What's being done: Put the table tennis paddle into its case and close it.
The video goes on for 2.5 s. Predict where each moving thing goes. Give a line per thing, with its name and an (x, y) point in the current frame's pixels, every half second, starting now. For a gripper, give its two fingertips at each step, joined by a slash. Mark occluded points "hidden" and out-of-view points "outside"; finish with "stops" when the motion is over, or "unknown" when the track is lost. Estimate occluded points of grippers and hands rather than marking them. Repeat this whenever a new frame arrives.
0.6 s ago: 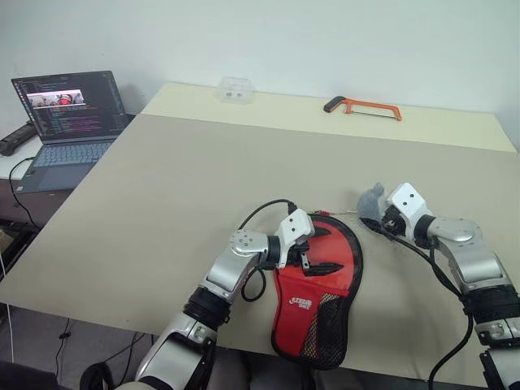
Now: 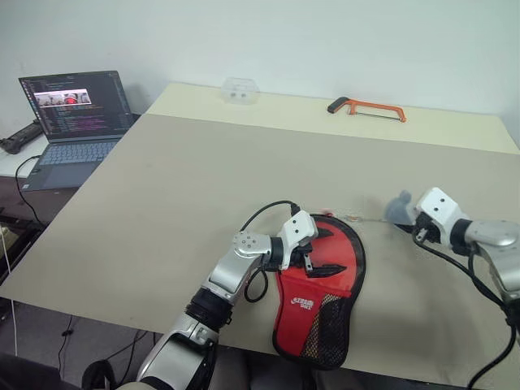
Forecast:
gray plush zipper charm: (401, 210) (431, 245) (433, 319) (418, 340) (408, 352) (407, 343)
right gripper: (394, 224)/(408, 208) (427, 261)/(438, 243) (425, 340)/(431, 314) (414, 364)/(418, 336) (407, 377)/(407, 348) (406, 368)/(407, 340)

